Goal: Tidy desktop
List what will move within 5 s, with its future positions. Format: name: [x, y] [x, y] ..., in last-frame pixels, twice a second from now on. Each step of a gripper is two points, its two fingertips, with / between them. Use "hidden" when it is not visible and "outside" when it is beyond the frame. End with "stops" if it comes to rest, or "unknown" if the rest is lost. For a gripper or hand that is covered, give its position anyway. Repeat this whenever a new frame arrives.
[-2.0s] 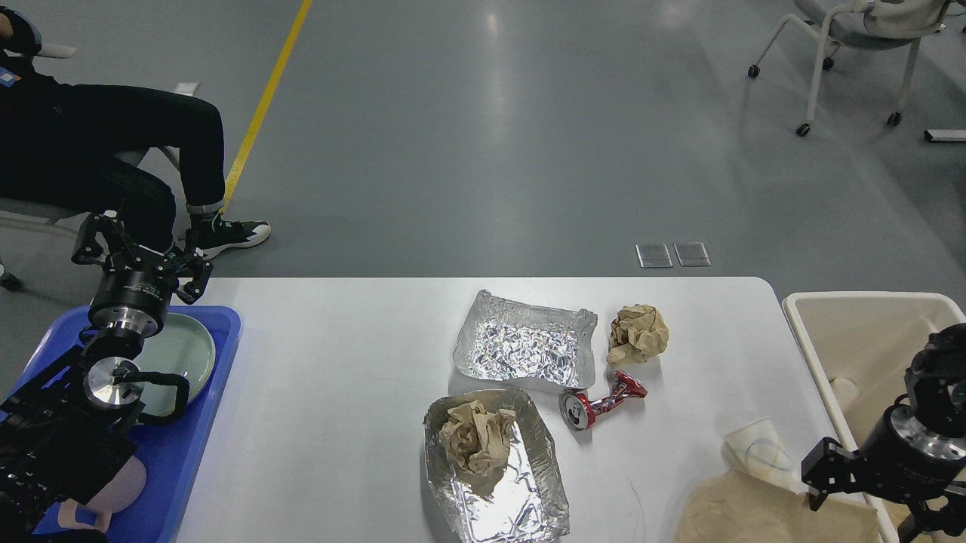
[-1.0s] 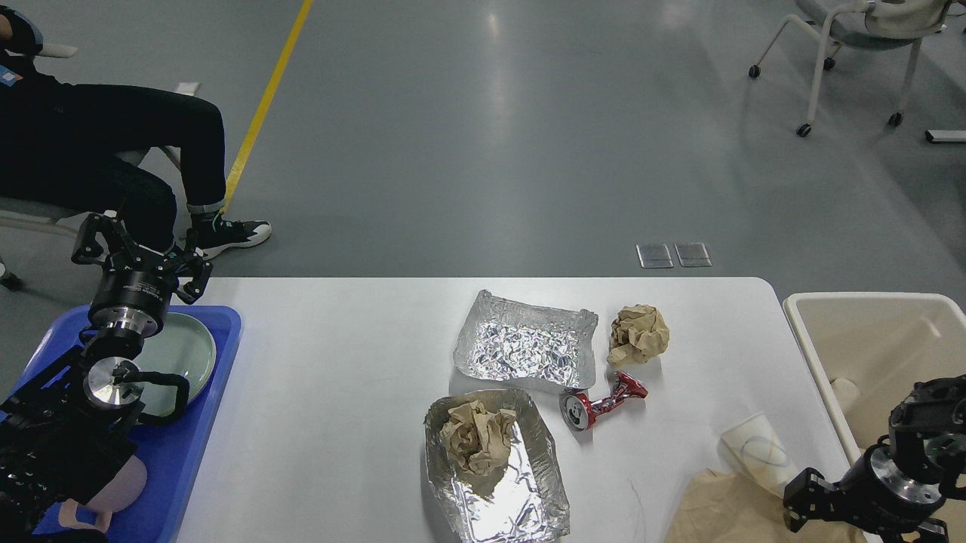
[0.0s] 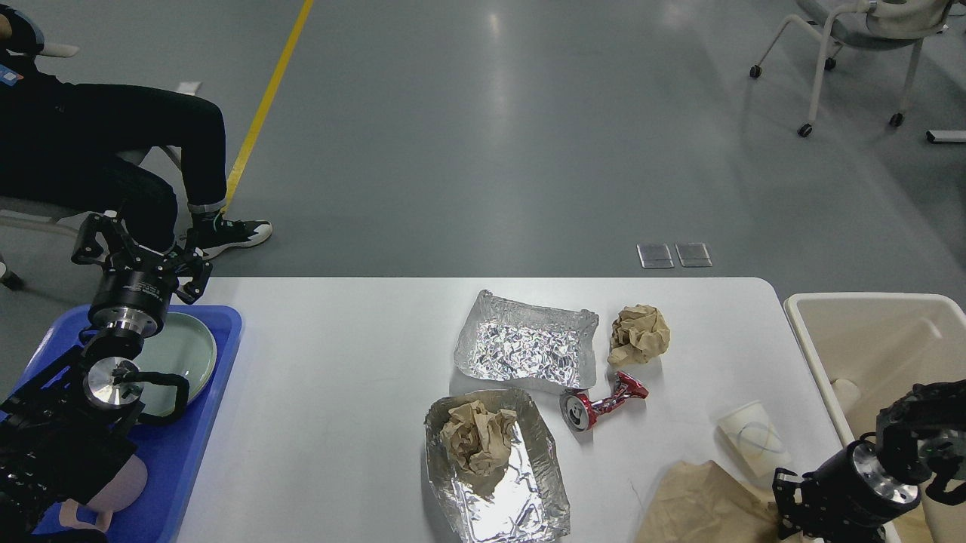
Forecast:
brown paper bag: [729, 517] [690, 447] [759, 398] [859, 369] [936, 359] [899, 461] [891, 483] stops
robot's right gripper: [784, 531]/[784, 531] [751, 431]/[751, 431] [797, 228]/[797, 228] outside outside [905, 263]/outside [739, 211]/[807, 225] [655, 252]/[732, 257] [563, 433]/[629, 435] [543, 471]/[602, 468] [568, 475]/[569, 475]

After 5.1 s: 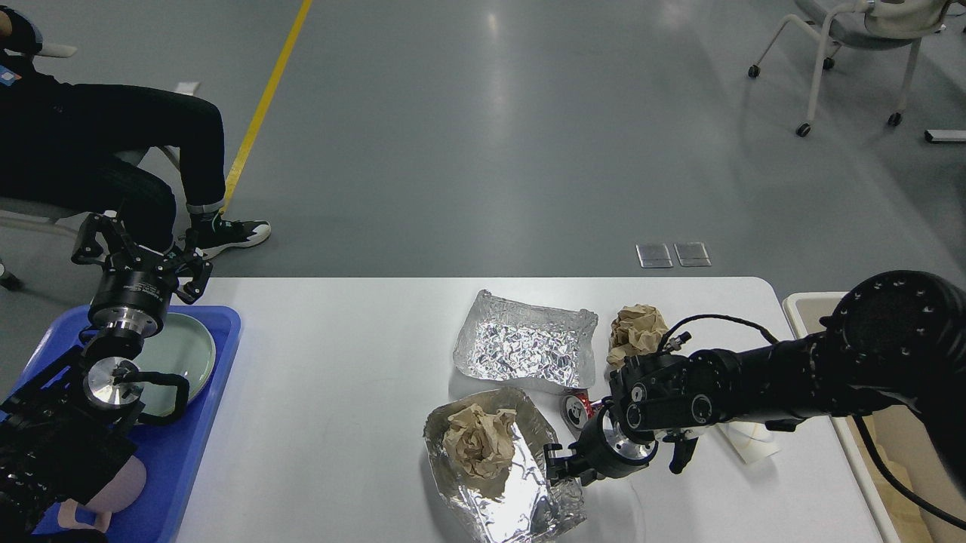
foil tray with crumpled brown paper: [501, 466] [468, 471] [483, 450] [524, 369] [618, 241] [790, 239] [909, 344] [898, 457] [886, 457] [878, 454] [878, 454]
robot's right gripper: [562, 473]/[562, 473] [526, 460]/[526, 460] [542, 429]/[542, 429] [573, 357]/[573, 357] [661, 221]/[661, 221] [840, 232]/[840, 232] outside [940, 336]/outside [775, 254]/[837, 277] [712, 301]/[778, 308] [723, 411]/[781, 390]

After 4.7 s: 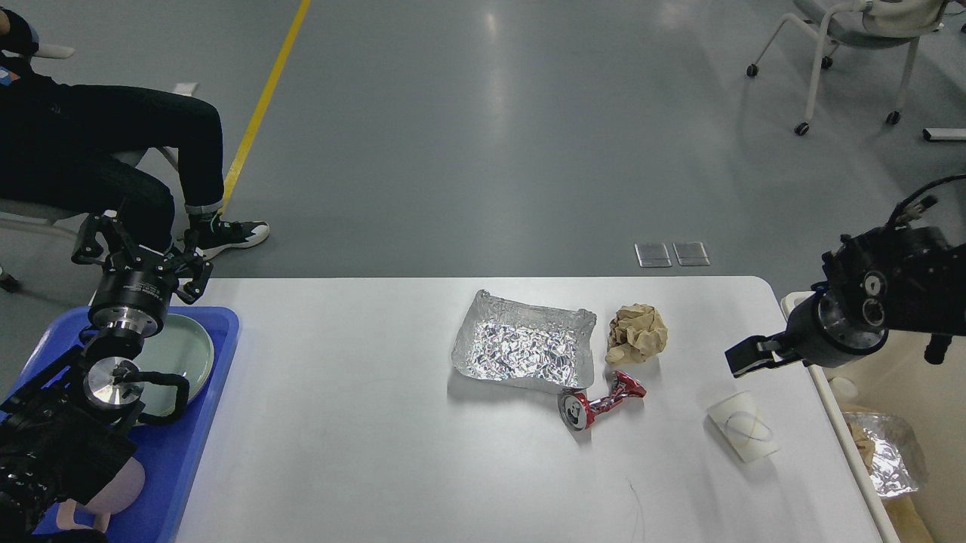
white paper cup: [743, 428] [743, 430] [748, 429] [743, 390] [770, 242] [875, 242] [914, 350] hidden hidden hidden hidden
robot's right gripper: [734, 365]/[798, 355] [718, 423]/[773, 401] [746, 431]/[760, 426] [750, 420]/[750, 420] [757, 232]/[757, 232] [864, 227]/[864, 227] [924, 355]/outside [895, 368]/[958, 406] [779, 270]/[834, 300] [639, 226]/[693, 260] [641, 317]/[690, 347]

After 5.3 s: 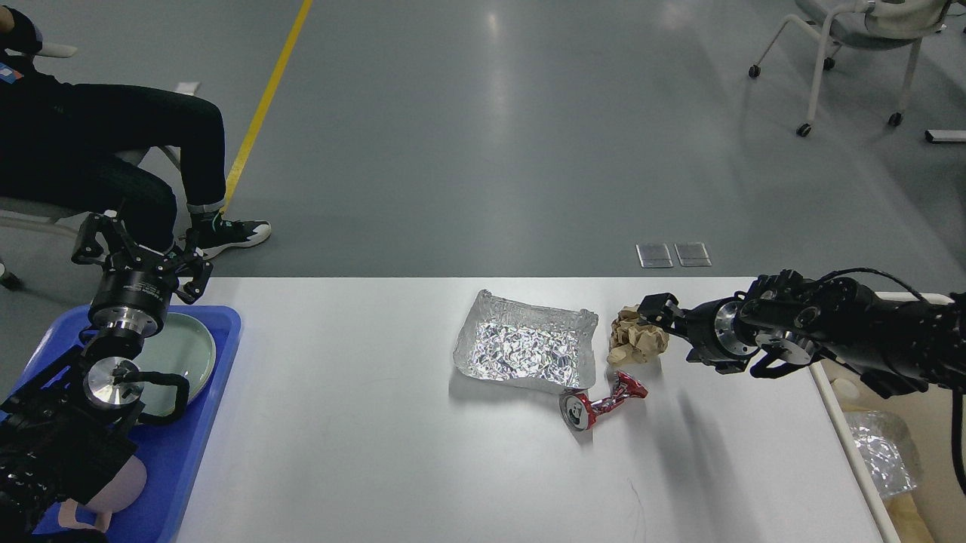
crumpled brown paper ball: [638, 333] [638, 334] [646, 323] [682, 233] [755, 168] [881, 283] [868, 433] hidden hidden hidden hidden
robot's right gripper: [648, 316]/[692, 349] [655, 324]/[679, 343] [659, 342]/[659, 342] [714, 249]/[714, 249] [775, 114]/[775, 114] [925, 296]/[933, 307] [905, 376]/[958, 425] [813, 286]/[862, 328] [645, 183]/[704, 218] [576, 285]/[632, 306] [555, 331]/[604, 344]

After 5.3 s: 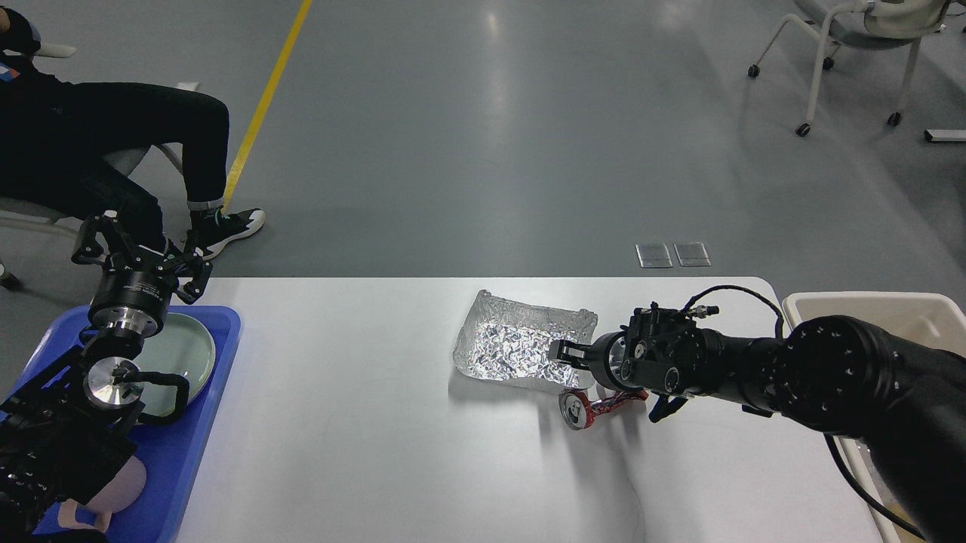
empty crinkled foil tray: [525, 342] [515, 342] [544, 260] [624, 215] [776, 303] [887, 405] [871, 443] stops
robot's right gripper: [572, 352]/[585, 355] [578, 357]/[578, 357] [596, 304]/[596, 304] [673, 146]/[673, 146] [898, 285]/[898, 285] [951, 404]/outside [892, 344]/[940, 394] [716, 249]/[774, 275] [622, 316]/[685, 346] [595, 355]/[636, 400] [592, 366]/[629, 406]

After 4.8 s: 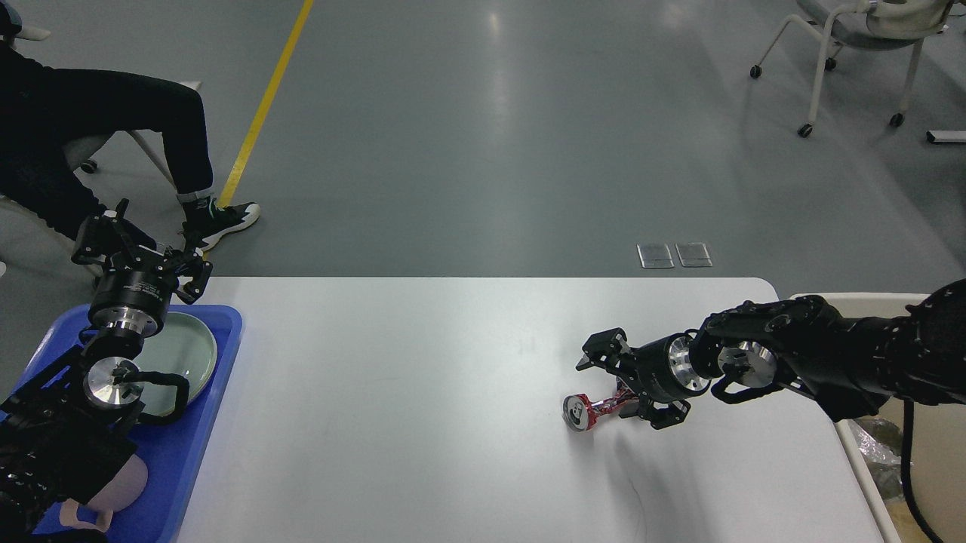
crushed red can: [602, 403] [602, 403] [602, 401] [601, 396] [620, 340] [670, 221] [739, 174] [771, 252] [803, 331] [824, 382] [827, 385]
robot's right gripper: [583, 364]/[622, 406] [615, 366]/[650, 404] [615, 372]/[641, 400] [618, 378]/[630, 391] [630, 335]/[642, 349] [680, 179]/[691, 197] [779, 160]/[788, 180] [940, 304]/[950, 334] [963, 335]/outside [943, 243]/[919, 300] [750, 121]/[703, 171]

